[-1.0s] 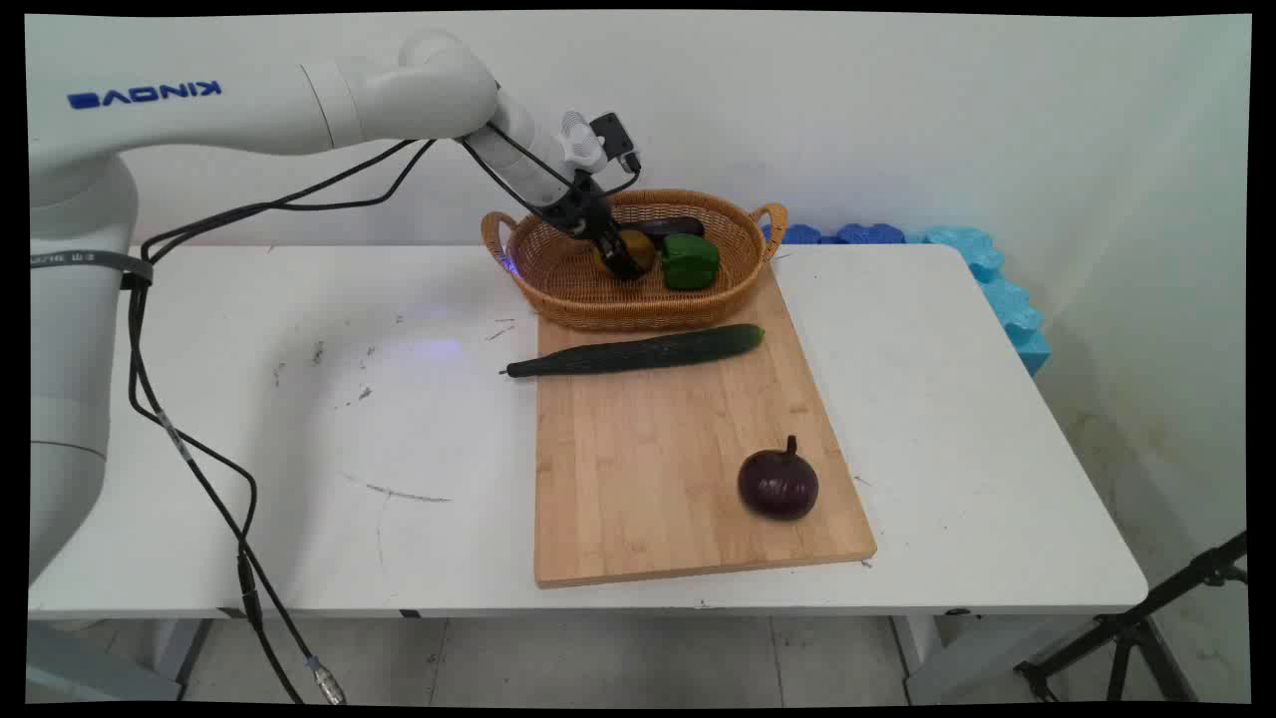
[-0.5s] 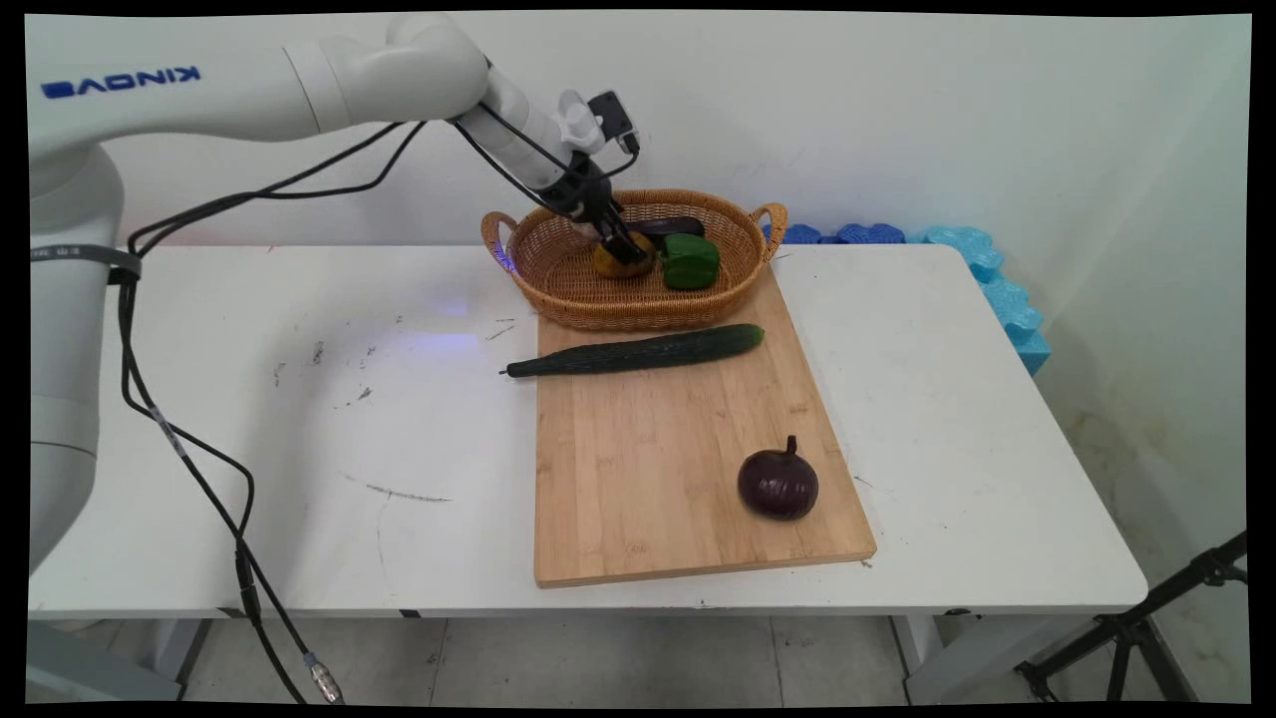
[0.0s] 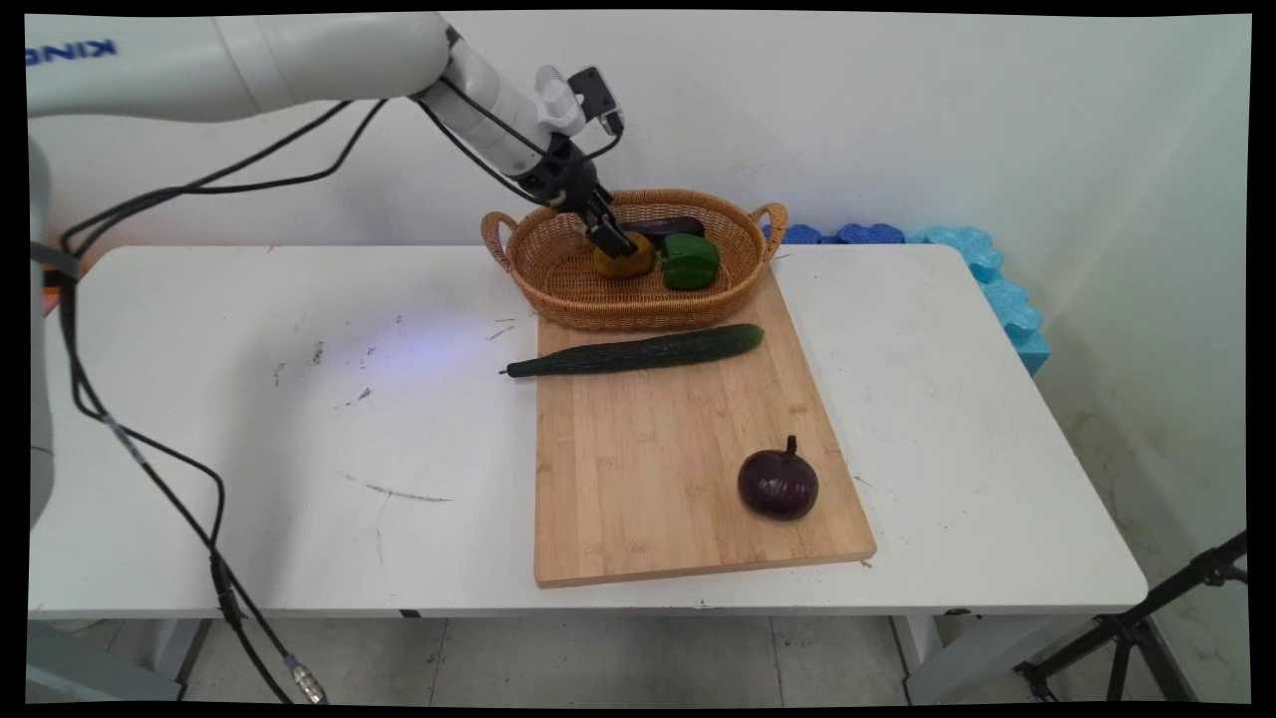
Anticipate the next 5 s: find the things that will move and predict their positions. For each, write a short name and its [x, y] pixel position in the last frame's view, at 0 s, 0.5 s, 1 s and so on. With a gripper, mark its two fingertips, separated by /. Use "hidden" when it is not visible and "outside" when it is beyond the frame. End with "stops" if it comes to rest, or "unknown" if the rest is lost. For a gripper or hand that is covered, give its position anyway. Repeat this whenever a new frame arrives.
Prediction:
green cucumber: [642, 353] [642, 353] [642, 353] [642, 353] [642, 353] [642, 353] [642, 354] [641, 355] [641, 369] [651, 361] [649, 308]
robot gripper: [620, 255]/[634, 245] [590, 281]/[610, 273] [560, 333]/[582, 325] [545, 366]/[562, 352] [550, 379]/[562, 359] [564, 386]/[580, 369] [568, 388]/[586, 373] [564, 388]/[585, 377] [558, 398]/[583, 389] [557, 384]/[583, 374] [548, 329]/[577, 318]

